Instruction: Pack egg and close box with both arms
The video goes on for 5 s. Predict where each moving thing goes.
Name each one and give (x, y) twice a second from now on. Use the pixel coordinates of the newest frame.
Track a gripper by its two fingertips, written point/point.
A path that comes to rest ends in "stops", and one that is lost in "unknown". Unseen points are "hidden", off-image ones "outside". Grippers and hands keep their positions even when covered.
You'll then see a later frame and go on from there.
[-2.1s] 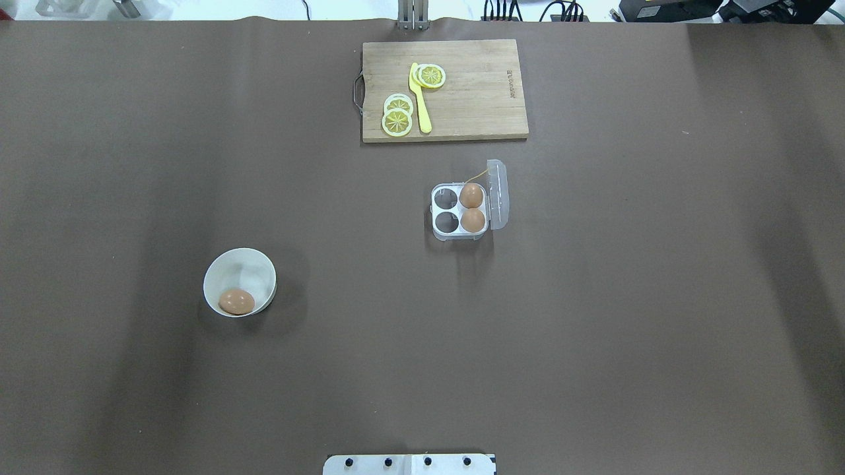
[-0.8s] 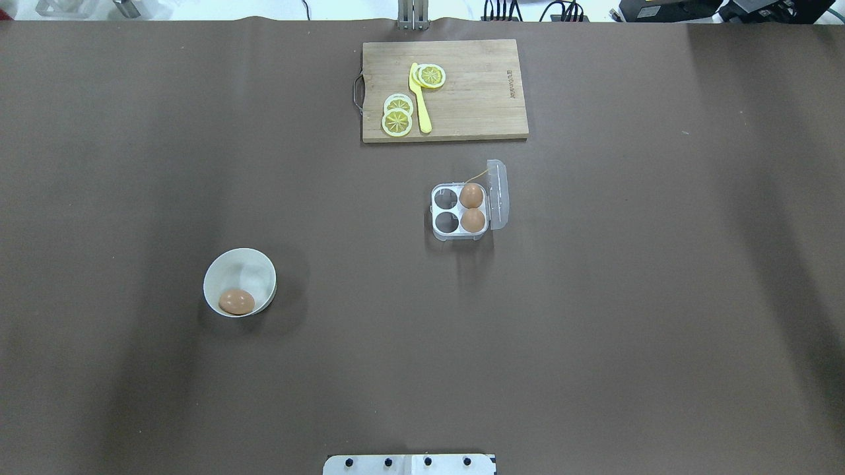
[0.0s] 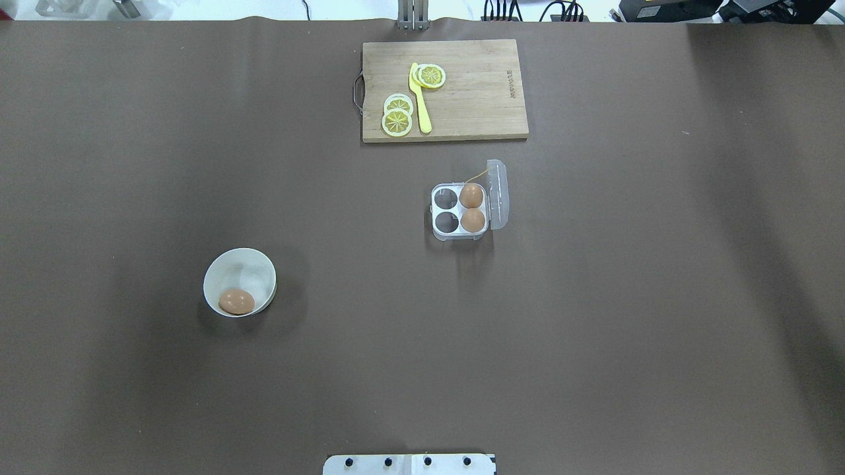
brown egg: (236, 302) (236, 302) (236, 302) (236, 302) (236, 302) (237, 302) (241, 302) (244, 302) (248, 303) (254, 306) (255, 301)
robot's left gripper: outside outside (80, 132)/(95, 178) (168, 186)/(174, 234) (212, 229)/(214, 278) (228, 253)/(228, 299) (233, 259)/(233, 300) (239, 268)/(238, 310) (257, 278)/(259, 319) stops
robot's right gripper: outside (824, 161)/outside (767, 170)/(808, 156) (760, 171)/(800, 157) stops

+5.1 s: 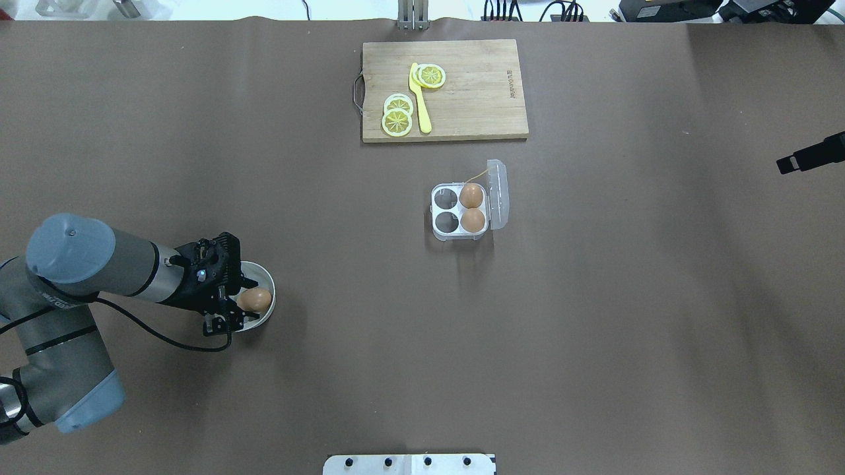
brown egg: (255, 300) (255, 289) (280, 255) (308, 219) (337, 189) (363, 191) (391, 190) (418, 190) (438, 201) (445, 203) (449, 202)
robot's left gripper: (255, 285)/(256, 319) (257, 283)/(258, 307) (249, 233)/(252, 257) (287, 206)/(294, 229) (335, 183)/(344, 205) (355, 184)/(366, 205) (384, 190)/(396, 210) (417, 180)/(428, 201) (433, 194)/(446, 214) (440, 199)/(453, 219) (444, 193)/(458, 212)

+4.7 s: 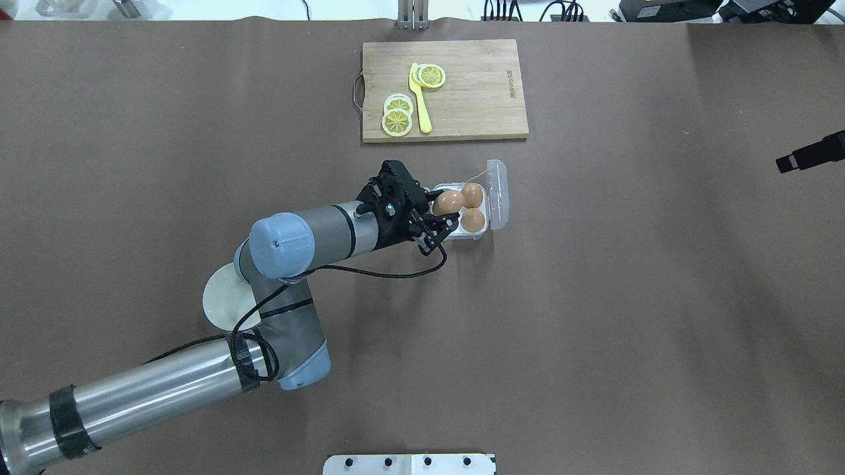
robot's left gripper: (443, 196)/(456, 216) (446, 195)/(459, 215) (448, 198)/(462, 218) (441, 191)/(465, 226) (443, 188)/(467, 223) (434, 166)/(461, 194) (377, 129)/(417, 153) (236, 109)/(277, 128) (75, 89)/(109, 112) outside/(31, 117) outside/(16, 127)
robot's right gripper: (761, 172)/(802, 159) (761, 172)/(802, 159) (761, 172)/(802, 159) (761, 172)/(802, 159) (761, 172)/(802, 159) (757, 168)/(800, 162) (733, 168)/(778, 167) (650, 171)/(688, 173) (577, 193)/(579, 193) (498, 205)/(498, 205) (447, 194)/(447, 194)

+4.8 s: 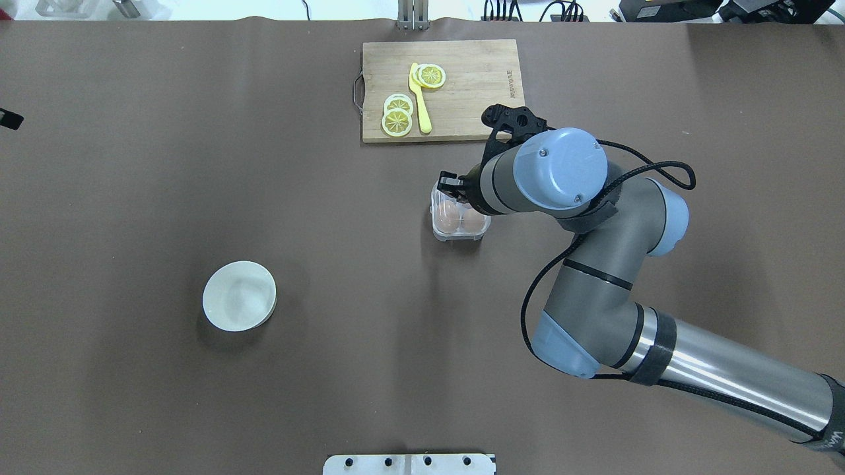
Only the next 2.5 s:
robot's left gripper: outside/(20, 124) outside outside outside outside outside
robot's right gripper: (457, 197)/(457, 197) (449, 188)/(449, 188) (477, 161)/(496, 167) (549, 140)/(597, 145) (716, 159)/(760, 154) outside

